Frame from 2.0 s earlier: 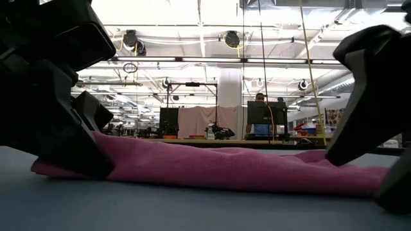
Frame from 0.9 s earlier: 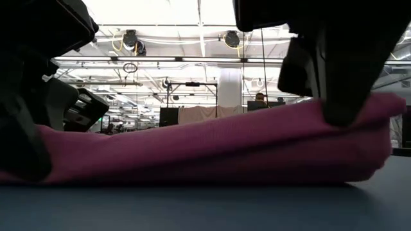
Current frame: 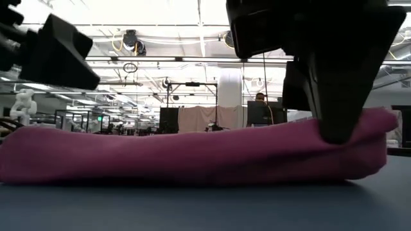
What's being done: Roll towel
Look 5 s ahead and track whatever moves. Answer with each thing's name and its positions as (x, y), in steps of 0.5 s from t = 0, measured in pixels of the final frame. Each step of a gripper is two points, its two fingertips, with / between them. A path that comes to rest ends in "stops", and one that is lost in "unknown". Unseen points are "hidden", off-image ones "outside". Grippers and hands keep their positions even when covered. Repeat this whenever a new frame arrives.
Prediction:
pink towel: (196, 154) (189, 152) (186, 151) (177, 154) (173, 153) (169, 152) (161, 150) (152, 148) (143, 144) (138, 141) (137, 142)
robot's left gripper: (97, 81)/(16, 56) (102, 138)/(34, 165) (87, 167)/(68, 175) (68, 164)/(66, 164) (72, 149)/(71, 148) (67, 156)/(66, 155) (55, 167)/(47, 163) (66, 144)/outside (65, 66)/outside (77, 129)/(14, 142) (78, 150)/(67, 152)
robot's right gripper: (330, 139)/(330, 139) (306, 132)/(306, 132) (305, 132)/(305, 132) (324, 117)/(314, 127) (283, 113)/(266, 108) (269, 155)/(260, 148) (270, 170)/(269, 170) (264, 152)/(264, 152) (241, 138)/(241, 138) (234, 132)/(234, 132) (233, 135)/(233, 136)

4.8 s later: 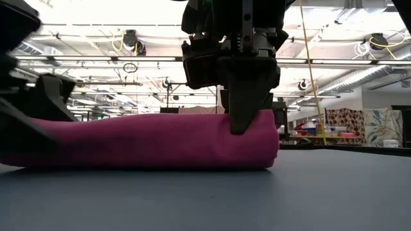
pink towel: (138, 141) (135, 142) (133, 140) (131, 137) (128, 134) (125, 140) (127, 143) (127, 142) (130, 147) (130, 150) (123, 149)
robot's left gripper: (83, 137)/(47, 145) (57, 147)/(54, 146) (42, 130)/(42, 129) (42, 142)/(42, 142) (49, 144)/(48, 143) (49, 144)/(42, 135) (75, 95)/(28, 67) (56, 78)/outside (65, 116)/(10, 123) (44, 146)/(25, 149) (25, 159)/(17, 160)
robot's right gripper: (234, 132)/(234, 132) (231, 120)/(230, 127) (187, 105)/(191, 105) (190, 105)/(193, 101) (194, 117)/(196, 114) (203, 145)/(203, 145) (208, 164)/(208, 164) (211, 165)/(211, 165) (211, 164)/(211, 165) (207, 162)/(208, 164) (195, 130)/(200, 136)

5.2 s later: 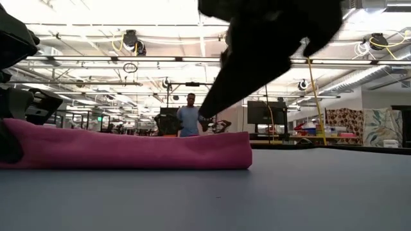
pink towel: (122, 149) (122, 150) (121, 151) (133, 151) (143, 156) (138, 154) (132, 152) (134, 153) (136, 155) stops
robot's left gripper: (19, 161)/(10, 162) (17, 166)/(7, 167) (16, 167)/(7, 168) (47, 163)/(39, 166) (46, 129)/outside (16, 58)/outside (35, 122)/outside (0, 164)/outside (15, 174)/(6, 177) (23, 180)/(14, 183) (23, 180)/(14, 183)
robot's right gripper: (202, 113)/(202, 115) (212, 140)/(211, 133) (213, 166)/(212, 156) (226, 175)/(227, 174) (257, 174)/(257, 176) (238, 164)/(239, 166) (233, 157)/(235, 160) (228, 156)/(231, 162) (216, 89)/(216, 106) (228, 116)/(223, 117) (229, 158)/(224, 153)

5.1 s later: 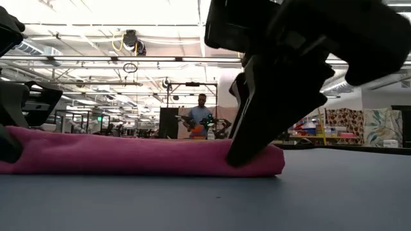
pink towel: (138, 156) (143, 151) (145, 152) (146, 153) (145, 152) (145, 152) (145, 152) (149, 153) (163, 155) (159, 155) (156, 155)
robot's left gripper: (23, 180)/(14, 183) (60, 113)/(27, 117) (63, 126)/(19, 143) (77, 151)/(47, 168) (64, 169)/(59, 172) (70, 162)/(60, 164) (68, 163)/(59, 166) (74, 159)/(63, 163) (79, 144)/(67, 148) (65, 124)/(27, 130) (78, 99)/(26, 100)
robot's right gripper: (230, 160)/(227, 157) (224, 162)/(224, 163) (215, 162)/(216, 163) (216, 162)/(216, 163) (219, 119)/(217, 121) (220, 150)/(218, 141) (215, 154)/(215, 146) (223, 172)/(224, 172) (237, 175)/(238, 177) (236, 171)/(237, 173) (234, 170)/(235, 172)

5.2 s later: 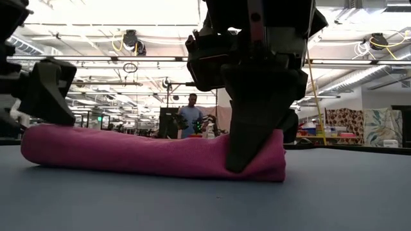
pink towel: (154, 155) (156, 156) (164, 154) (167, 153) (168, 154) (168, 155) (167, 155) (157, 153) (154, 153) stops
robot's left gripper: (71, 119)/(13, 127) (60, 156)/(39, 161) (71, 166)/(64, 167) (78, 173)/(73, 173) (80, 175)/(76, 175) (80, 176)/(76, 175) (83, 169)/(76, 167) (97, 98)/(70, 90) (104, 135)/(69, 144) (99, 154)/(87, 157) (89, 145)/(53, 150)
robot's right gripper: (234, 170)/(234, 172) (231, 169)/(233, 172) (250, 152)/(252, 161) (243, 102)/(241, 105) (233, 148)/(234, 138) (249, 159)/(248, 146) (249, 181)/(248, 178) (239, 168)/(239, 169) (233, 165)/(233, 166) stops

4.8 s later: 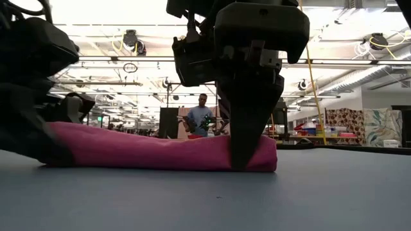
pink towel: (155, 151) (148, 150) (142, 151) (144, 151) (147, 152) (147, 152) (143, 151) (139, 151) stops
robot's left gripper: (89, 156)/(69, 160) (83, 115)/(39, 117) (78, 144)/(48, 153) (66, 170)/(62, 171) (63, 182)/(60, 181) (62, 182)/(59, 182) (62, 181)/(59, 181) (63, 164)/(42, 161) (65, 87)/(15, 73) (81, 133)/(48, 143) (86, 147)/(60, 161)
robot's right gripper: (239, 166)/(239, 166) (234, 165)/(234, 165) (229, 164)/(229, 164) (233, 155)/(234, 154) (242, 132)/(237, 127) (232, 134)/(229, 129) (230, 158)/(227, 152) (224, 169)/(224, 169) (218, 163)/(218, 164) (214, 161)/(214, 161) (214, 160)/(214, 161)

